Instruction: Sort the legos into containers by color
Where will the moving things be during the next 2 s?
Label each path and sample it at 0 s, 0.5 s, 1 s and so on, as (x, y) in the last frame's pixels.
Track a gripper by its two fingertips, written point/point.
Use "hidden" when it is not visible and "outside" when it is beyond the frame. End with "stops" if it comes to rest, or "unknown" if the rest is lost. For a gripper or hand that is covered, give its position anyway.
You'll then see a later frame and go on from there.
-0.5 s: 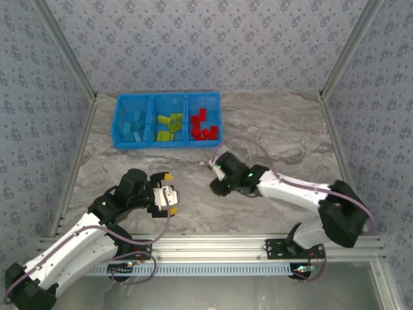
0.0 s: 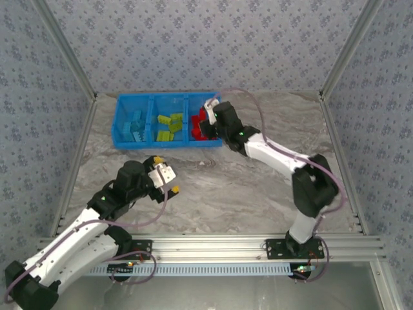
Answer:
robot's left gripper: (163, 162)/(176, 185) (158, 160)/(173, 180) (132, 151)/(158, 156) (114, 161)/(136, 160) (120, 154)/(142, 153)
robot's right gripper: (203, 123)/(209, 120) (203, 110)/(212, 106) (250, 119)/(268, 118) (281, 148)/(303, 151) (279, 150)/(301, 152)

